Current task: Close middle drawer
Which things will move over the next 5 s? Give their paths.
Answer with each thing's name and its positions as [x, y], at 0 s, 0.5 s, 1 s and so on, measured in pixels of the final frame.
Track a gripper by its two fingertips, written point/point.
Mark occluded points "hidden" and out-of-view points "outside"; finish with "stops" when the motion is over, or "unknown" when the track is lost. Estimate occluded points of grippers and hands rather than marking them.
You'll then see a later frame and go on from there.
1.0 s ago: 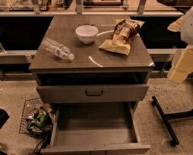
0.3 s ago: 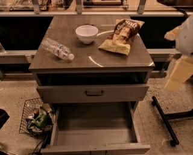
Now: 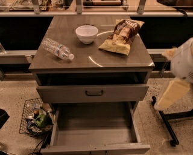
robot gripper: [163, 54]/[157, 109] [156, 81]/[150, 130] [150, 107]/[144, 147] [144, 129]/[143, 146] [143, 138]/[142, 142] [140, 145]/[140, 148] [139, 151]/[139, 152] [138, 154]/[137, 154] [133, 154]/[133, 154] [128, 154]/[128, 154] [124, 153]/[124, 154]

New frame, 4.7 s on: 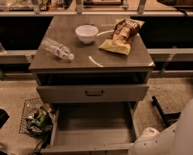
grey middle drawer: [95, 129] [95, 127] [95, 124] [95, 121] [94, 119] [94, 115] [94, 112] [94, 108] [94, 107] stops
robot gripper: [127, 154]/[127, 154] [123, 152]/[122, 154] [121, 149]/[121, 151] [121, 145]/[121, 147] [121, 140]/[120, 143] [119, 136]/[119, 138] [118, 131]/[118, 133] [117, 128]/[117, 130] [117, 124]/[117, 126] [118, 119]/[117, 122] [117, 116]/[117, 118]

